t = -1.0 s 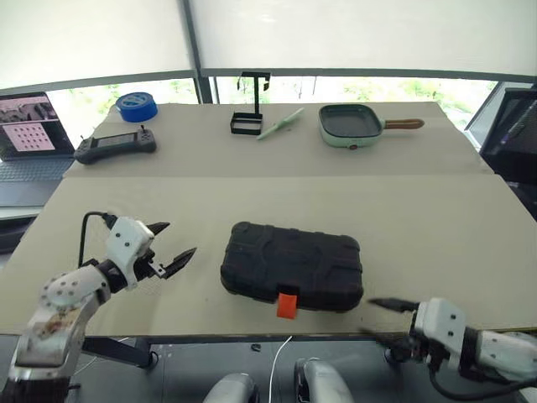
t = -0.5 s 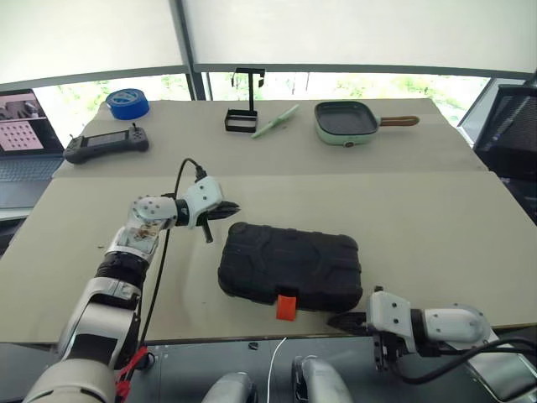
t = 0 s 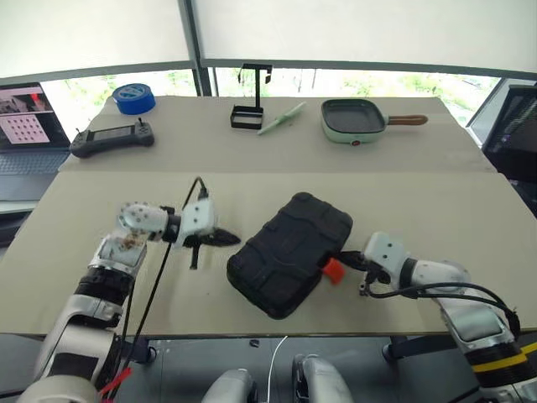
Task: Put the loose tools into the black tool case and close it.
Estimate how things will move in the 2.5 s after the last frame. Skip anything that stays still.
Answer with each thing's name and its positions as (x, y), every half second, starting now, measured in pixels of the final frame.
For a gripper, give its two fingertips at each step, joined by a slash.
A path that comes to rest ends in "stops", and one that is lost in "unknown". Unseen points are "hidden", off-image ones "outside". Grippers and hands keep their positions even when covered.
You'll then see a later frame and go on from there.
left gripper: (239, 239)/(241, 242) (309, 246)/(308, 249) (304, 249)/(303, 253) stops
right gripper: (331, 254)/(330, 256) (349, 275)/(348, 277) (338, 281)/(337, 284) (329, 281)/(327, 283) (321, 280)/(320, 282) (319, 272)/(318, 274)

